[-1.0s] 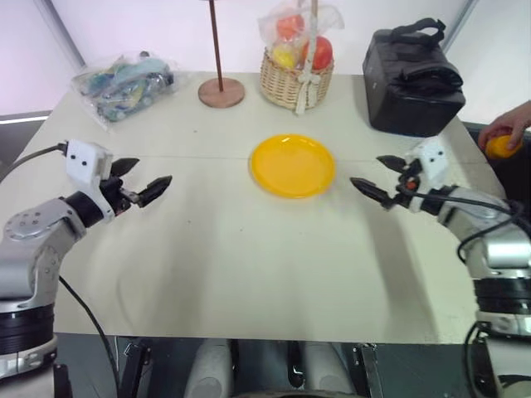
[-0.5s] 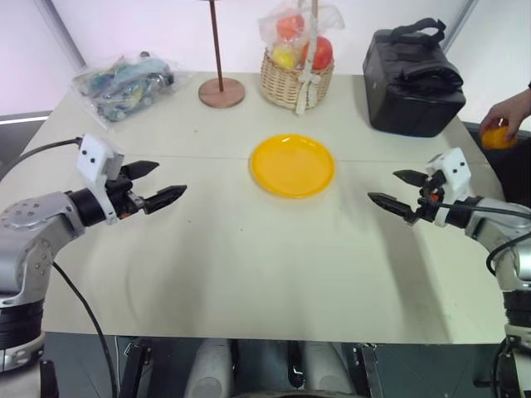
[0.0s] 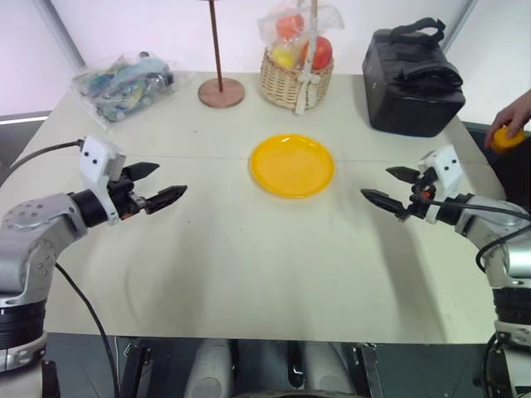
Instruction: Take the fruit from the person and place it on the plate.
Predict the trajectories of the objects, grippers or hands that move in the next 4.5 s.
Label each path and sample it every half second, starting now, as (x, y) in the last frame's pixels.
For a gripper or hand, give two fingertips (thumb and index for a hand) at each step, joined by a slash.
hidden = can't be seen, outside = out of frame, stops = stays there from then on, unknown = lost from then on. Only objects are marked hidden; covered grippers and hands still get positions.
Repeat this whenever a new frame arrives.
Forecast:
yellow-orange toy fruit: (507, 139) (470, 87) (261, 91) (253, 101) (251, 102) (244, 103) (246, 114) (280, 149) (281, 152) (273, 163)
left gripper: (159, 165)/(187, 187) (158, 169)/(187, 190) (157, 167)/(185, 187) (177, 140)/(206, 160) (203, 107)/(232, 129) (229, 91)/(261, 113) (236, 106)/(264, 122) (270, 138)/(295, 153) (270, 141)/(295, 153) (245, 104)/(274, 120)
right gripper: (385, 169)/(360, 191) (380, 170)/(356, 191) (379, 171)/(354, 190) (366, 161)/(343, 183) (349, 148)/(329, 173) (351, 154)/(330, 177) (353, 156)/(330, 178) (349, 163)/(328, 187) (353, 170)/(329, 192) (357, 164)/(331, 185)
person's hand: (509, 136)/(486, 148) (480, 72)/(434, 95) (259, 77)/(259, 87) (250, 86)/(253, 95) (248, 86)/(251, 96) (241, 89)/(249, 99) (282, 121)/(294, 136) (482, 161)/(472, 162) (495, 164)/(480, 164) (493, 162)/(478, 163)

